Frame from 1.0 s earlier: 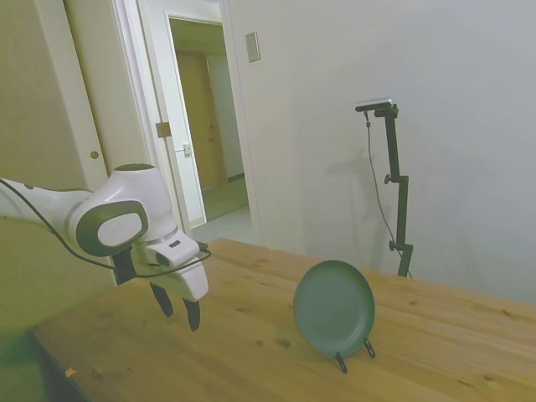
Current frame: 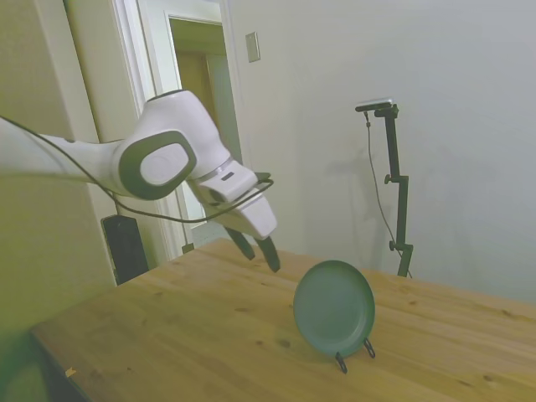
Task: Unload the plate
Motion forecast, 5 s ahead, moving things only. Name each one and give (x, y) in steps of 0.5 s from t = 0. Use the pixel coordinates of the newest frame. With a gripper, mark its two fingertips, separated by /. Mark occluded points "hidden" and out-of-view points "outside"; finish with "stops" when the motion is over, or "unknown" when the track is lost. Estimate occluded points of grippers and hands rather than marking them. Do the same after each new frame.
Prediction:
green plate: (333, 309) (333, 309) (333, 309) (333, 309) (333, 309) (333, 309) (332, 303) (334, 291) (296, 248) (268, 242) (295, 282)
gripper: (278, 269)/(255, 258) (302, 267)/(276, 251) (312, 278)/(282, 259) (320, 284)/(291, 267) (320, 286)/(291, 269) (315, 284)/(297, 274) (309, 280)/(305, 277) (307, 266)/(307, 266) (268, 222)/(268, 222) (246, 222)/(246, 222) (278, 261)/(278, 261)

